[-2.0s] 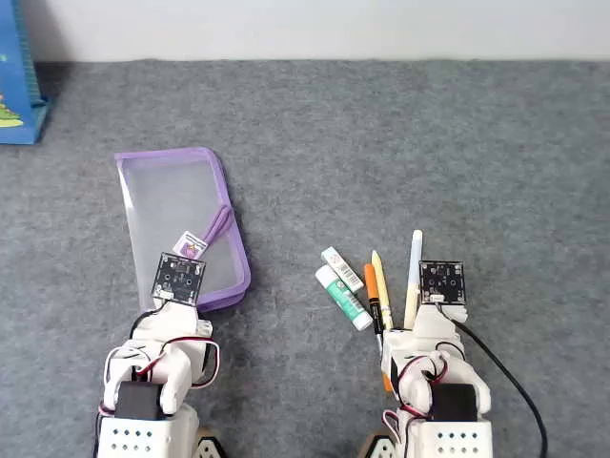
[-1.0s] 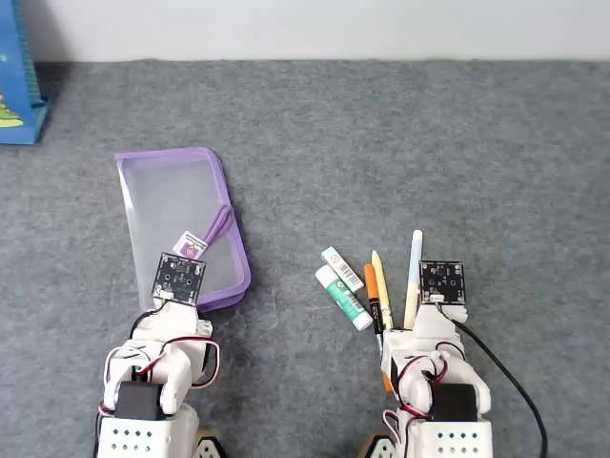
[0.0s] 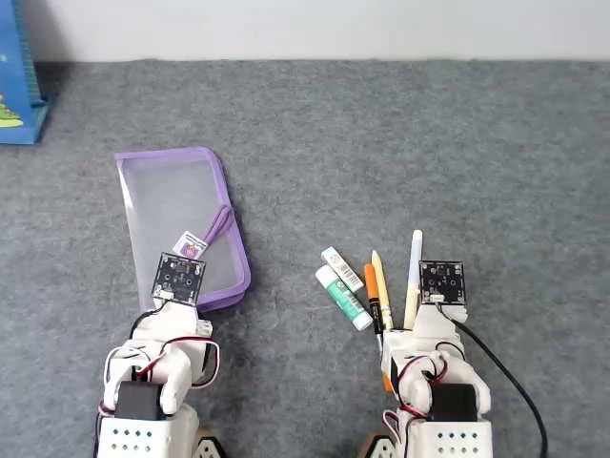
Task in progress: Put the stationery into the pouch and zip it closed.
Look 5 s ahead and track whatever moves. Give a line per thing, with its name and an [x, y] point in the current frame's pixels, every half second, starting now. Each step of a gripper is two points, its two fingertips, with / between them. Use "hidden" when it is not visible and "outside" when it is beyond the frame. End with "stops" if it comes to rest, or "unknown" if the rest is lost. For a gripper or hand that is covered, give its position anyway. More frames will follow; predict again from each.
left gripper: [177, 302]/[185, 303] [172, 291]/[180, 293] [155, 279]/[164, 281] [130, 268]/[139, 268] [75, 287]/[85, 285] [59, 307]/[68, 304] [56, 306]/[66, 304] [53, 309]/[62, 306] [36, 320]/[45, 317] [28, 326]/[37, 322] [27, 327]/[36, 323]
right gripper: [412, 332]/[420, 331] [412, 332]/[420, 331] [412, 332]/[420, 331] [412, 332]/[420, 331] [394, 330]/[402, 328] [384, 315]/[393, 312] [334, 276]/[343, 270] [276, 263]/[289, 254] [210, 266]/[235, 255] [177, 285]/[205, 271] [173, 289]/[196, 277]

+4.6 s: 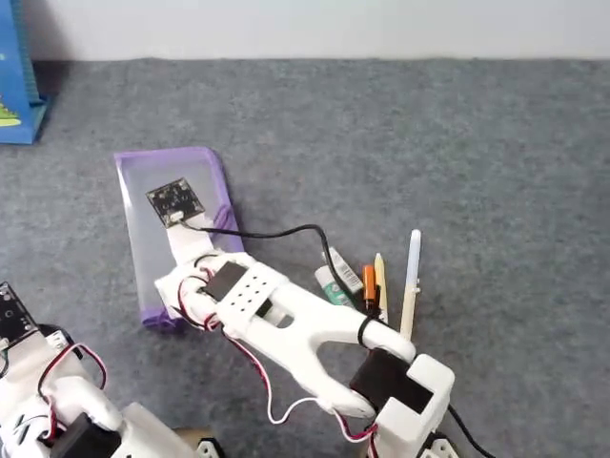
purple mesh zipper pouch: [181, 232] [181, 232] [181, 233] [183, 230] [186, 226] [192, 220] [198, 215] [205, 212] [210, 215] stops
left gripper: [27, 327]/[36, 323] [27, 327]/[36, 323] [27, 327]/[36, 323] [27, 327]/[36, 323] [27, 327]/[36, 323] [89, 303]/[112, 302] [134, 290]/[171, 293] [157, 288]/[206, 297] [175, 280]/[232, 292] [177, 273]/[237, 290] [174, 274]/[233, 292]
right gripper: [173, 289]/[200, 275] [173, 289]/[195, 278] [174, 289]/[189, 280] [192, 285]/[204, 280] [220, 278]/[233, 277] [240, 268]/[253, 268] [246, 259]/[259, 256] [244, 249]/[258, 243] [242, 242]/[255, 234] [240, 236]/[254, 228] [240, 236]/[254, 229]

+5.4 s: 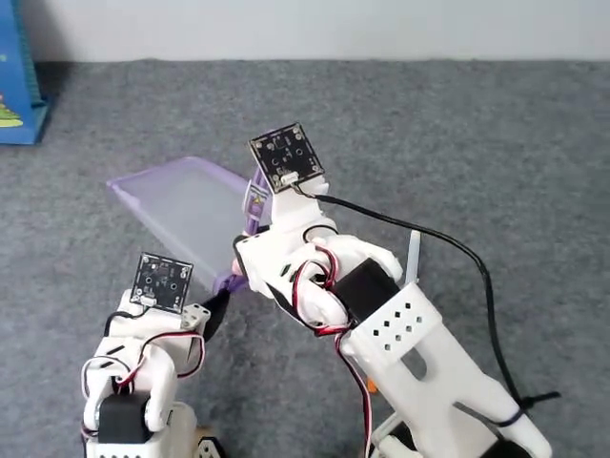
purple mesh zipper pouch: [207, 218] [199, 212] [197, 208] [210, 206] [209, 207] [228, 209] [266, 213] [279, 211] [282, 219] [260, 226] [262, 225]
left gripper: [172, 273]/[229, 289] [172, 271]/[210, 279] [172, 270]/[189, 273] [166, 270]/[175, 272] [158, 269]/[169, 270] [159, 263]/[183, 264] [155, 261]/[200, 260] [162, 263]/[223, 269] [165, 264]/[228, 271] [162, 260]/[224, 265] [151, 256]/[211, 257]
right gripper: [240, 239]/[254, 231] [238, 241]/[252, 233] [240, 240]/[254, 232] [266, 218]/[280, 210] [307, 183]/[321, 178] [298, 199]/[314, 193] [294, 218]/[314, 210] [294, 222]/[314, 215] stops

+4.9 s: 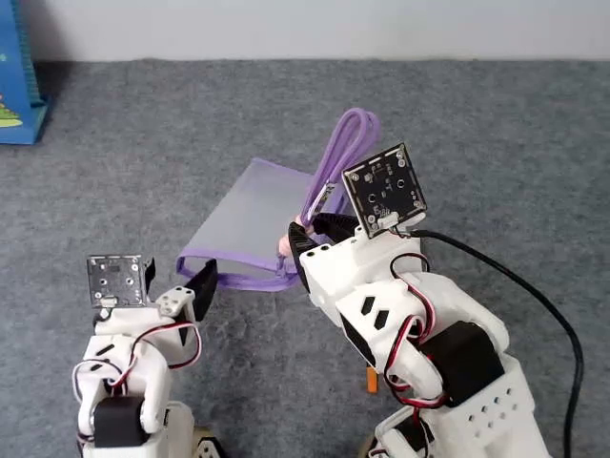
purple mesh zipper pouch: [262, 226] [261, 219] [266, 227] [267, 234] [245, 220] [208, 237] [193, 247] stops
left gripper: [153, 257]/[213, 259] [141, 254]/[201, 250] [151, 250]/[208, 254] [165, 250]/[207, 265] [174, 252]/[187, 264] [144, 259]/[156, 268] [131, 264]/[143, 271] [131, 264]/[142, 272] [131, 263]/[143, 270] [132, 262]/[144, 268] [131, 260]/[142, 265]
right gripper: [292, 223]/[312, 217] [299, 225]/[320, 219] [295, 244]/[316, 236] [298, 252]/[319, 243] [299, 253]/[320, 243] [329, 215]/[369, 205] [347, 216]/[398, 202] [346, 241]/[389, 228] [336, 257]/[369, 245] [325, 266]/[351, 253] [323, 256]/[341, 247]

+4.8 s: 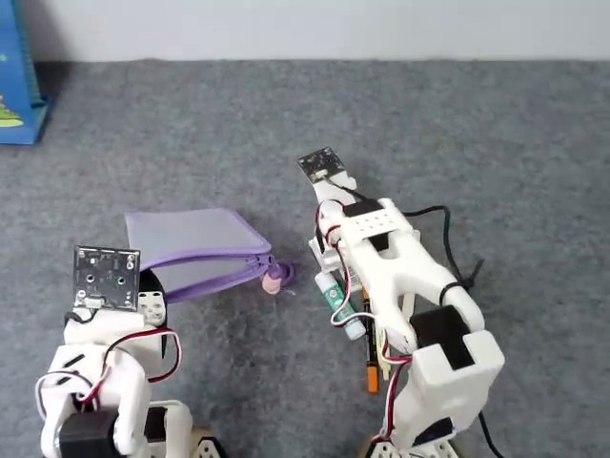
purple mesh zipper pouch: [195, 252] [197, 247] [198, 242] stops
eraser in white barcode sleeve: [345, 269] [327, 249] [309, 229] [266, 219] [217, 214] [200, 206] [193, 200] hidden [187, 247] stops
left gripper: [132, 264]/[143, 269] [130, 254]/[141, 259] [128, 244]/[138, 248] [128, 238]/[139, 241] stops
right gripper: [332, 264]/[348, 256] [310, 243]/[330, 233] [289, 222]/[313, 211] [246, 214]/[271, 201] [197, 212]/[218, 193] [181, 202]/[200, 184] [181, 191]/[206, 171] [208, 192]/[241, 167] [259, 209]/[291, 189] [324, 224]/[353, 212] [389, 238]/[415, 235]

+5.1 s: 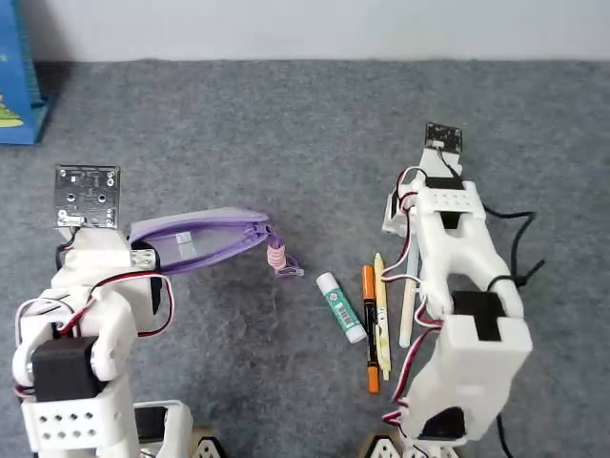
pale blue and cream pen: [410, 288] [379, 277] [349, 266] [318, 255] [278, 243] [237, 231] [209, 226] [200, 231] [190, 236] [185, 239] [185, 239]
right gripper: [402, 241]/[427, 239] [370, 228]/[392, 225] [338, 214]/[357, 210] [306, 200]/[322, 196] [269, 201]/[283, 193] [231, 202]/[244, 190] [229, 210]/[243, 198] [279, 229]/[299, 220] [330, 248]/[355, 242] [364, 263]/[391, 260] [375, 273]/[396, 270]

